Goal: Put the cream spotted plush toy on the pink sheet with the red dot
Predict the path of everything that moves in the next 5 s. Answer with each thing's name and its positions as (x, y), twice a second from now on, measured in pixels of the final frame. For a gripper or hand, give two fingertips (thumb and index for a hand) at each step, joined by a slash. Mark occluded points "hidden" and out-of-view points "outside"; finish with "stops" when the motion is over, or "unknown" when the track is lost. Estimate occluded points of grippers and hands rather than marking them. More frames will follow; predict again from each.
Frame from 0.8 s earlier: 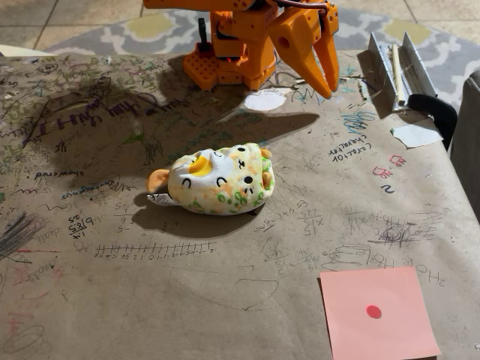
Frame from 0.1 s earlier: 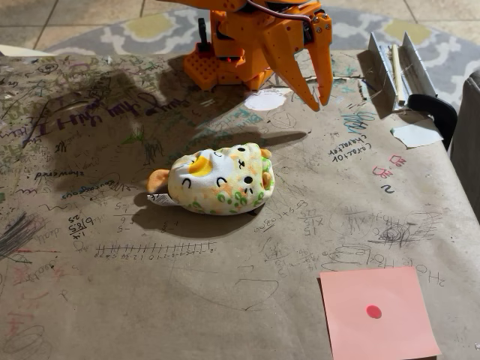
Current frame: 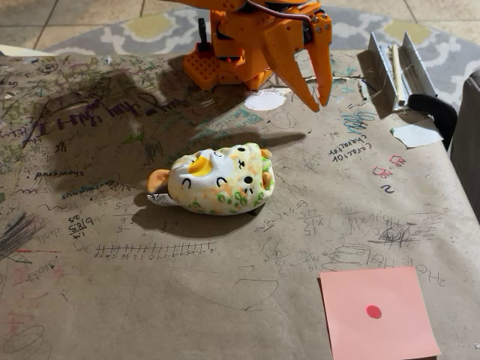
cream spotted plush toy: (215, 180) (215, 180) (215, 180) (215, 185) (220, 185) (229, 154) hidden hidden hidden hidden (373, 236)
gripper: (322, 107)/(322, 107) (250, 30)/(250, 30) (219, 107)/(263, 112) (183, 169)/(232, 179) (210, 202)/(216, 203) (241, 96)/(243, 95) outside outside outside outside outside

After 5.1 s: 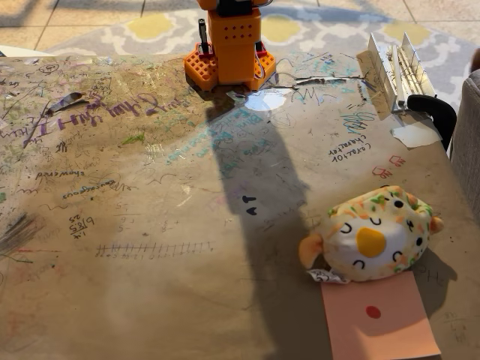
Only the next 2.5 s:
cream spotted plush toy: (373, 236) (373, 236) (378, 225) (375, 248) (324, 259) (269, 187)
human hand: outside outside outside (375, 203)/(332, 255) (325, 208)/(291, 260) (266, 161)/(237, 184)
gripper: outside (264, 72)/(265, 71) (247, 129)/(247, 129) (237, 129)/(237, 129) stops

